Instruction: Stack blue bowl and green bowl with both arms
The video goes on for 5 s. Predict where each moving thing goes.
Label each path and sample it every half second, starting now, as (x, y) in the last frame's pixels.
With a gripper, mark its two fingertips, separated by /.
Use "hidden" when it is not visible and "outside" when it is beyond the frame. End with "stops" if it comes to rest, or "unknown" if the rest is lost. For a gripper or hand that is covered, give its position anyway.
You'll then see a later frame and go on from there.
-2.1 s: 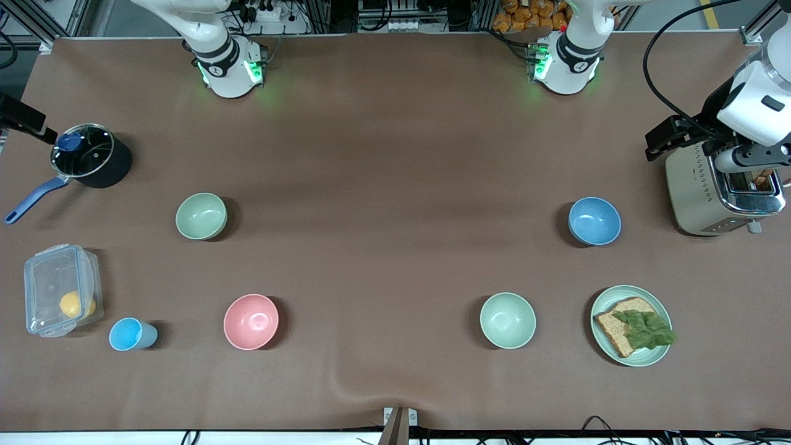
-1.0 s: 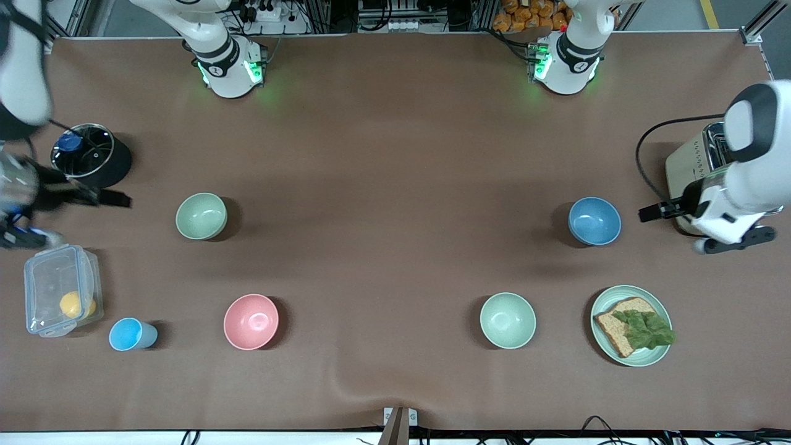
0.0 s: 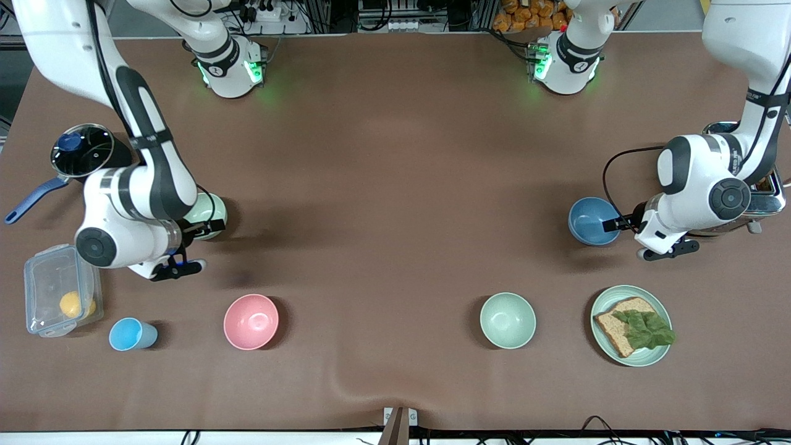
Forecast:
green bowl: (201, 216) hidden hidden (226, 230) (283, 231) (366, 235) (425, 235) (444, 232) stops
blue bowl: (595, 221) (592, 227) (590, 233) (586, 243) (571, 247) (545, 248) (518, 248) (506, 248) (498, 248) (487, 246) (478, 244)
robot's left gripper: (607, 228)/(636, 222) (607, 227)/(625, 223) (611, 230)/(613, 230) (607, 241)/(609, 240) (602, 244)/(604, 243) (571, 244)/(573, 243) (539, 240)/(541, 239) (526, 240)/(528, 240) (523, 239)/(525, 239) (511, 238)/(512, 237) (500, 235)/(502, 234)
robot's right gripper: (187, 232)/(219, 225) (201, 225)/(229, 216) (213, 221)/(229, 215) (225, 215)/(229, 214) (287, 215)/(289, 213) (387, 208)/(388, 206) (431, 217)/(432, 215) (446, 217)/(454, 200) (436, 221)/(452, 192) (395, 250)/(405, 219) (411, 244)/(419, 215)

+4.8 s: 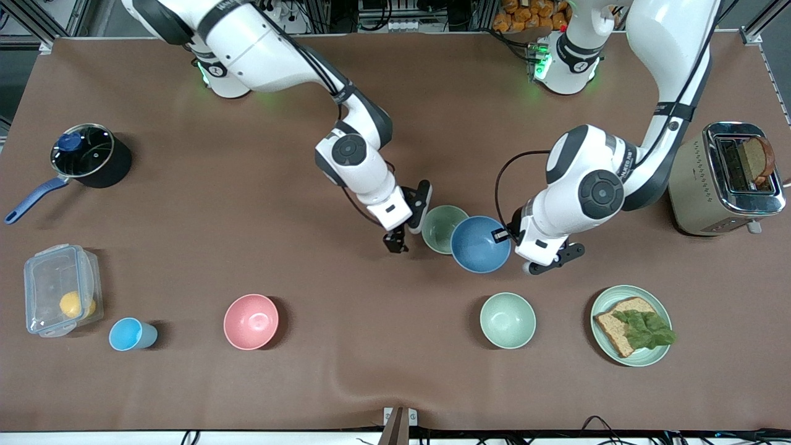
blue bowl: (481, 245) (474, 242) (467, 242) (457, 240) (449, 238) (445, 235) stops
robot's left gripper: (502, 235)/(503, 234) (496, 234)/(497, 233) (488, 233)/(489, 232) (478, 230)/(480, 230) (470, 230)/(471, 229) (466, 227)/(468, 226) (466, 225)/(468, 224) (466, 224)/(468, 223) (461, 229)/(474, 222) (477, 243)/(506, 226) (530, 233)/(563, 212)
robot's right gripper: (405, 249)/(413, 220) (409, 244)/(417, 215) (407, 244)/(415, 216) (407, 244)/(416, 216) (407, 244)/(415, 215) (407, 243)/(415, 215) (407, 242)/(415, 214) (409, 242)/(417, 214) (409, 245)/(417, 218) (404, 251)/(414, 223) (380, 264)/(394, 235)

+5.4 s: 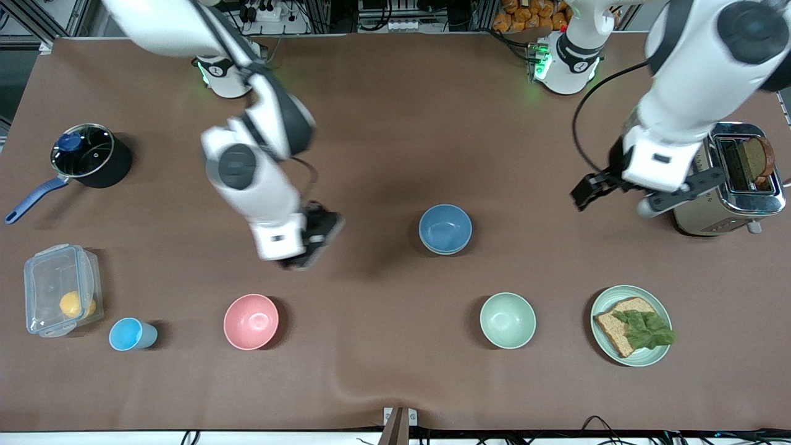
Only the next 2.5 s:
robot's left gripper: (580, 207)/(620, 189) (606, 188)/(652, 175) (645, 171)/(696, 167) (666, 164)/(717, 159) (669, 148)/(721, 145) (662, 142)/(714, 140)
robot's right gripper: (298, 262)/(321, 232) (161, 218)/(200, 193) (93, 149)/(138, 141) (77, 139)/(124, 137) stops

